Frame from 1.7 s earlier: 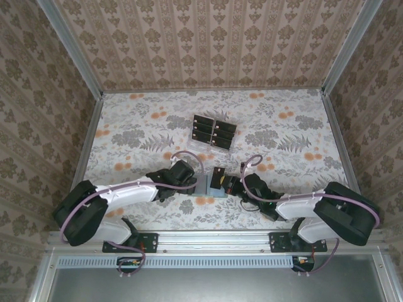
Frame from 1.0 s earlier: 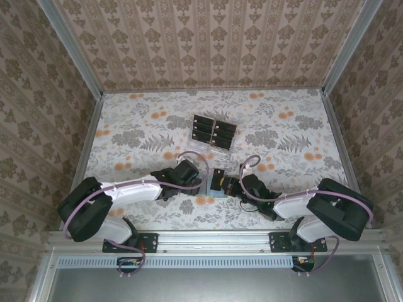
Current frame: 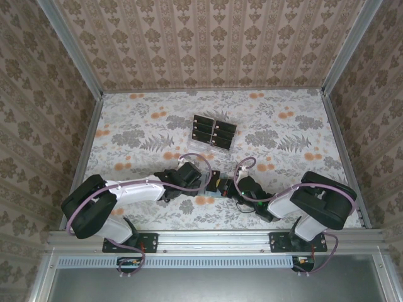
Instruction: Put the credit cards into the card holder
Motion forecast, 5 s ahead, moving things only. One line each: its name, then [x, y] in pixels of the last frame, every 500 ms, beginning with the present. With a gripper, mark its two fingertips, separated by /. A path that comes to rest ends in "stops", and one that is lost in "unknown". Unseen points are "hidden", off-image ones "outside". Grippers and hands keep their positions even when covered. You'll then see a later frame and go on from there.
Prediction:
black credit card: [213, 181] [212, 180] [212, 181] [211, 183] [210, 185] [210, 186] [208, 186] [205, 185] stops
robot's left gripper: [172, 176]/[193, 183] [172, 176]/[193, 183] [172, 177]/[193, 183] [172, 177]/[193, 183] [172, 177]/[193, 183] [172, 177]/[193, 183] [172, 177]/[193, 183] [172, 177]/[193, 183] [171, 177]/[192, 184] [164, 171]/[186, 174] [159, 179]/[181, 181]
robot's right gripper: [218, 182]/[218, 182] [217, 181]/[217, 181] [217, 182]/[217, 182] [215, 183]/[215, 183] [214, 186]/[214, 186] [215, 187]/[215, 187] [213, 187]/[213, 187] [211, 186]/[211, 186] [206, 181]/[209, 183] [208, 177]/[214, 180] [207, 180]/[212, 180]

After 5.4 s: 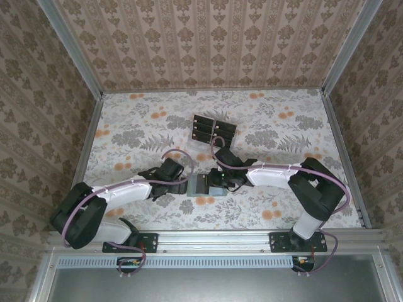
robot's right gripper: [209, 182]/[213, 182] [207, 181]/[209, 181] [204, 181]/[205, 182] [200, 183]/[201, 183] [198, 183]/[205, 184] [201, 184]/[203, 185] [202, 186]/[204, 187] [201, 186]/[202, 186] [197, 184]/[204, 185] [200, 182]/[208, 182] [209, 184]/[216, 184]

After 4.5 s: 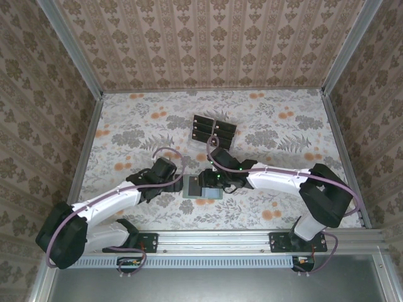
robot's left gripper: [155, 179]/[177, 180] [159, 178]/[181, 179] [165, 177]/[187, 181] [169, 179]/[191, 182] [169, 179]/[191, 182] [171, 179]/[193, 182] [174, 181]/[196, 186] [178, 182]/[200, 187] [182, 182]/[203, 188] [180, 185]/[201, 191] [180, 186]/[201, 191]
robot's right gripper: [201, 182]/[208, 182] [209, 184]/[216, 184] [215, 183]/[222, 183] [212, 181]/[219, 181] [211, 181]/[219, 180] [207, 181]/[215, 181] [203, 181]/[211, 182] [202, 181]/[209, 183] [201, 181]/[209, 183] [203, 181]/[211, 183] [206, 184]/[214, 186]

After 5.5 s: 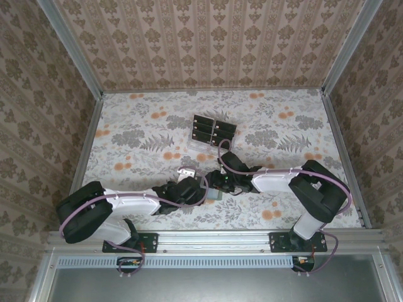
black credit card: [221, 143] [221, 143] [221, 143] [221, 143] [221, 143] [221, 143] [221, 143] [221, 143] [217, 142] [213, 139] [209, 149]
robot's left gripper: [180, 186]/[201, 191] [180, 186]/[200, 191] [174, 182]/[196, 186] [165, 181]/[187, 183] [155, 181]/[177, 180] [152, 174]/[174, 172] [153, 175]/[175, 172] [153, 175]/[175, 172] [154, 175]/[175, 172] stops
robot's right gripper: [205, 183]/[213, 185] [202, 182]/[210, 185] [197, 180]/[205, 183] [183, 177]/[191, 180] [190, 135]/[198, 136] [212, 133]/[219, 130] [217, 140]/[223, 135] [218, 142]/[223, 138] [220, 140]/[220, 139] [217, 137]/[217, 137] [210, 133]/[210, 133]

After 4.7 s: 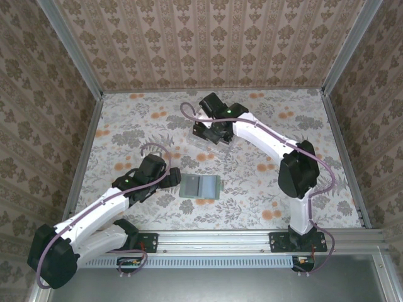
black credit card: [212, 137] [207, 157] [206, 173] [206, 176] [206, 177] [205, 179] [204, 180] [203, 183] [203, 187] [200, 187] [197, 186]
robot's left gripper: [154, 176]/[175, 173] [157, 181]/[178, 180] [160, 183]/[182, 185] [164, 180]/[186, 184] [161, 181]/[183, 185] stops
robot's right gripper: [214, 132]/[214, 132] [209, 150]/[209, 150] [211, 177]/[211, 177] [210, 176]/[210, 176] [211, 176]/[211, 176] [210, 178]/[210, 178] [209, 179]/[209, 179] [207, 182]/[207, 182] [208, 186]/[208, 186] [206, 186]/[206, 186] [202, 185]/[202, 185]

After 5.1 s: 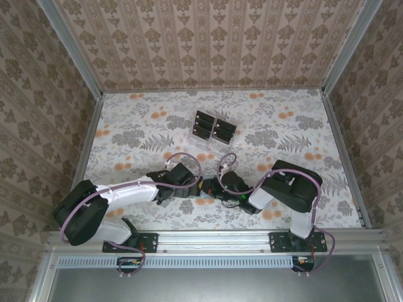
robot's left gripper: [161, 183]/[182, 187] [160, 183]/[182, 186] [155, 179]/[177, 181] [155, 183]/[178, 185] [157, 184]/[179, 186] [157, 184]/[179, 186] [156, 183]/[179, 185] [154, 182]/[176, 184] [154, 181]/[177, 183] [158, 177]/[181, 178] [160, 175]/[181, 173]
robot's right gripper: [200, 185]/[200, 185] [200, 181]/[205, 183] [204, 182]/[209, 183] [202, 182]/[206, 183] [200, 183]/[201, 183] [197, 183]/[198, 183] [194, 179]/[198, 180] [198, 175]/[203, 176] [204, 178]/[211, 178] [214, 170]/[224, 170] [220, 176]/[231, 175]

